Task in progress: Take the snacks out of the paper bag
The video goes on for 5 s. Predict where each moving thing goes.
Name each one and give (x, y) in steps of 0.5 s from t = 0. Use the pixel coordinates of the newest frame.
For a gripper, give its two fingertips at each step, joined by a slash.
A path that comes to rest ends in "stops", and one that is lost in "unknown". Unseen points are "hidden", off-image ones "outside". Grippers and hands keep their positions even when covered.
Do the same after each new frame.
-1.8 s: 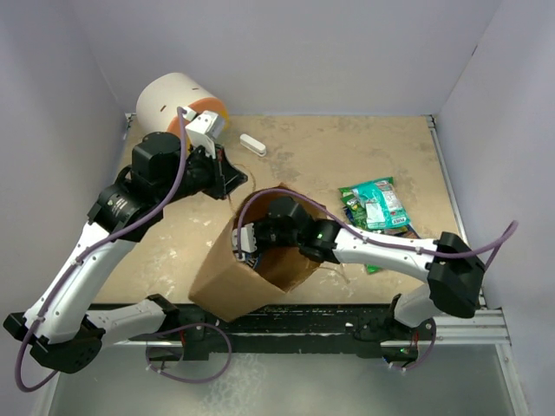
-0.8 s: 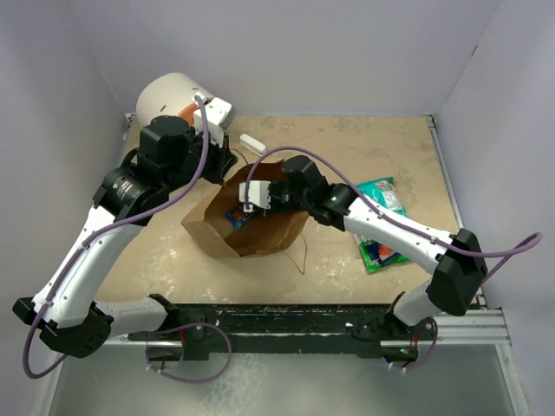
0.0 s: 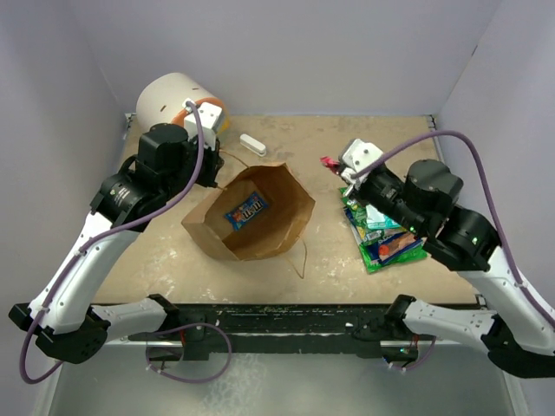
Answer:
brown paper bag: (249, 211) (242, 217) (243, 223) (244, 227) (244, 227) (248, 238) (249, 243) (249, 244) (246, 237) stops
red snack packet: (333, 165) hidden hidden hidden hidden (388, 208) stops
blue M&M's packet: (245, 211) (244, 217) (244, 217) (244, 217) (244, 217) (246, 219) hidden hidden (244, 221) (241, 222) hidden
robot's left gripper: (223, 160)/(223, 160) (221, 164)/(221, 164) (224, 167)/(224, 167) (226, 167)/(226, 167) (226, 167)/(226, 167) (239, 186)/(239, 186) (256, 201)/(256, 201) (257, 204)/(257, 204) (260, 207)/(260, 207) (266, 204)/(266, 204) (264, 193)/(264, 193)
robot's right gripper: (332, 163)/(332, 163) (382, 202)/(382, 202) (386, 197)/(386, 197) (374, 206)/(380, 200) (367, 212)/(382, 197) (346, 192)/(360, 169) (298, 253)/(295, 234) (262, 253)/(257, 239) (249, 243)/(245, 229) (246, 236)/(243, 221) (251, 236)/(248, 221)

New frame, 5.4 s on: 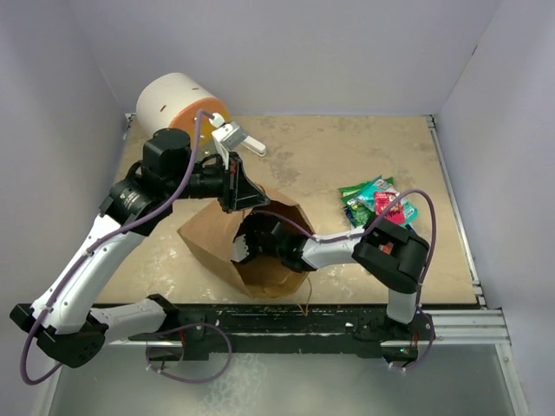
brown paper bag: (247, 243) (246, 239) (246, 235) (245, 231) (244, 230) (244, 230) (246, 230) (257, 225) (269, 216) (256, 216) (256, 216)
blue M&M's packet: hidden hidden hidden hidden hidden (283, 214) (308, 183) (343, 168) (340, 199) (322, 214) (322, 214)
robot's left gripper: (270, 199)/(270, 199) (277, 203)/(277, 203) (270, 206)/(270, 206) (265, 201)/(265, 201) (254, 194)/(254, 194) (249, 182)/(249, 182) (252, 173)/(252, 173) (255, 165)/(255, 165) (250, 153)/(250, 153) (224, 172)/(224, 172) (197, 173)/(226, 165)
robot's right gripper: (246, 237)/(242, 219) (234, 233)/(229, 212) (235, 225)/(234, 222) (233, 212)/(233, 212) (246, 234)/(246, 234) (265, 234)/(265, 234) (306, 172)/(306, 172) (357, 139)/(357, 139) (346, 182)/(346, 182) (341, 202)/(341, 202) (334, 172)/(342, 171)

